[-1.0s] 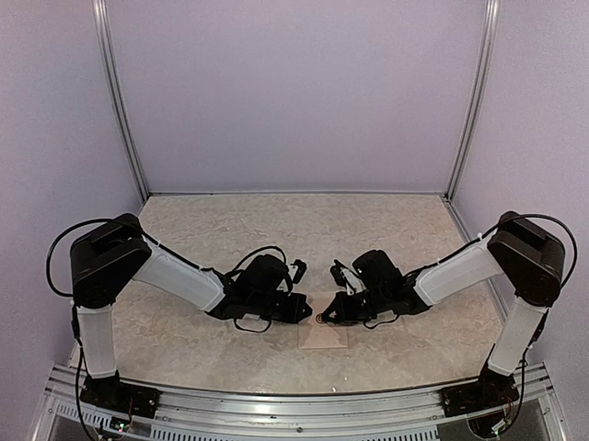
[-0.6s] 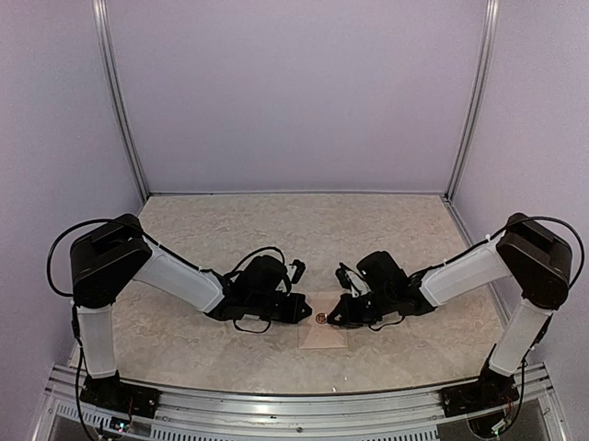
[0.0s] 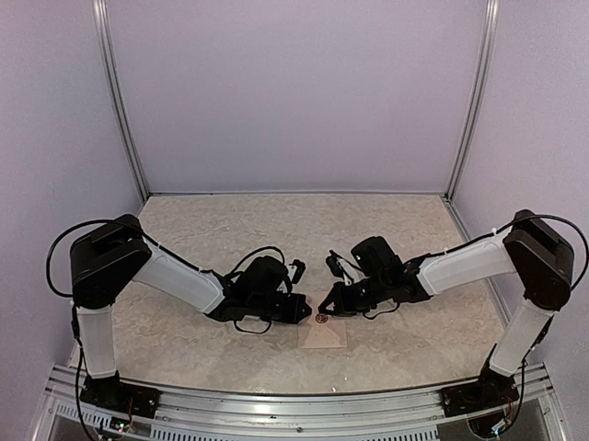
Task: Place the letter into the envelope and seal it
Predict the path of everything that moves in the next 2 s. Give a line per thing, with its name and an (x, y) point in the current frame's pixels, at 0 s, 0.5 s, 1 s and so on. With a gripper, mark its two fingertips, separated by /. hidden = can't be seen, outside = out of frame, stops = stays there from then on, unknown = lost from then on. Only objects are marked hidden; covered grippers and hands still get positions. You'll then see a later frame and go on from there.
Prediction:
robot's left gripper: (309, 312)/(309, 312) (309, 312)/(309, 312) (309, 311)/(309, 311) (279, 265)/(307, 266) (153, 223)/(181, 209)
robot's right gripper: (320, 309)/(321, 309) (319, 318)/(319, 318) (325, 322)/(325, 322) (318, 285)/(342, 284) (401, 241)/(427, 246)

